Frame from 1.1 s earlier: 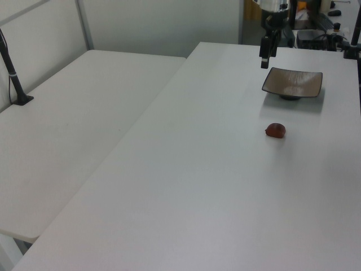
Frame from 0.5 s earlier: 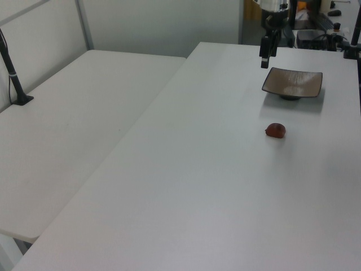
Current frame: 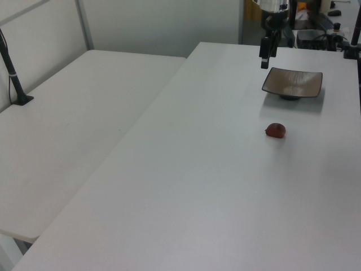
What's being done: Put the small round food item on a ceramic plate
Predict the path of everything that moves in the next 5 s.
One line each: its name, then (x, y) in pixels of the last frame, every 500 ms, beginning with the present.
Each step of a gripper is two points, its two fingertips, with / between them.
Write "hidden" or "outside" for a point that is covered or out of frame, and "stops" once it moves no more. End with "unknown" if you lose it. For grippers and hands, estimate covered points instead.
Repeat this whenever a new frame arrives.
small reddish-brown round food item: (276, 130) (276, 130) (276, 130) (276, 130) (276, 130) (275, 132) (274, 130) (277, 108) (283, 87) (289, 77) (289, 86)
gripper: (272, 57)/(264, 68) (269, 70)/(261, 81) (267, 99)/(262, 112) (277, 117)/(272, 131) (278, 124)/(273, 137) (274, 130)/(271, 140) (272, 134)/(271, 137) (273, 112)/(272, 114) (289, 81)/(287, 83) (289, 76)/(288, 78) (290, 81)/(286, 87)

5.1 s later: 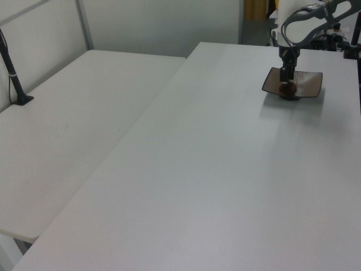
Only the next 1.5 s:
gripper: (290, 79)/(286, 88) (290, 74)/(283, 86) (283, 57)/(277, 68) (278, 49)/(272, 60)

